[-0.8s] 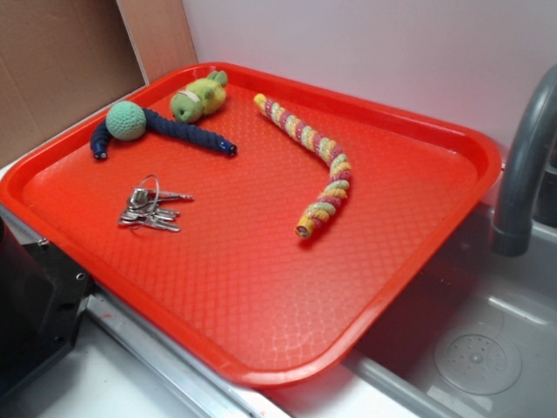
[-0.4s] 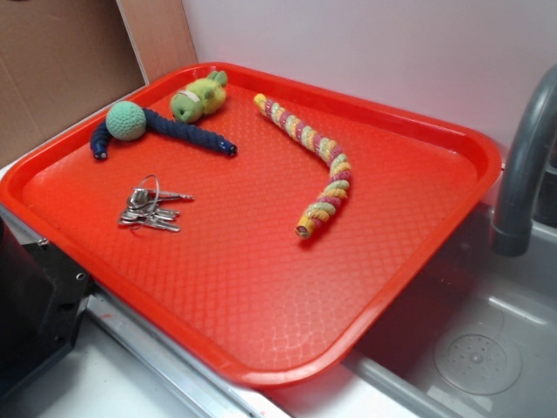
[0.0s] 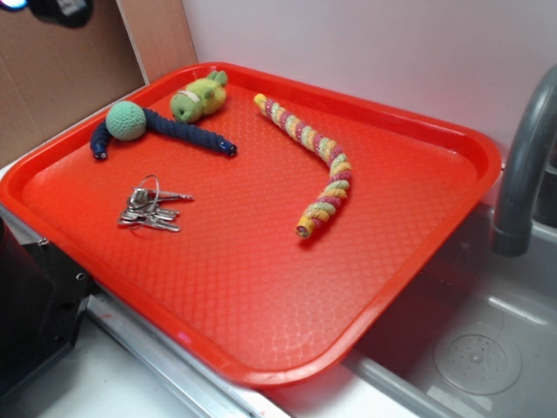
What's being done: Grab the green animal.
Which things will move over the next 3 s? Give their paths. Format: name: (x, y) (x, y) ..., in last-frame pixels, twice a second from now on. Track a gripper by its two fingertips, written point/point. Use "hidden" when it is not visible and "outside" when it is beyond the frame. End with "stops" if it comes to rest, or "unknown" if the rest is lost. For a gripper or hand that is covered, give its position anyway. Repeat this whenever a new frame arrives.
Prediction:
robot's right gripper: (23, 6)/(74, 16) (86, 53)/(142, 67) (121, 73)/(178, 89) (146, 90)/(199, 106) (159, 98)/(207, 113) (177, 102)/(212, 114) (167, 109)/(201, 121)

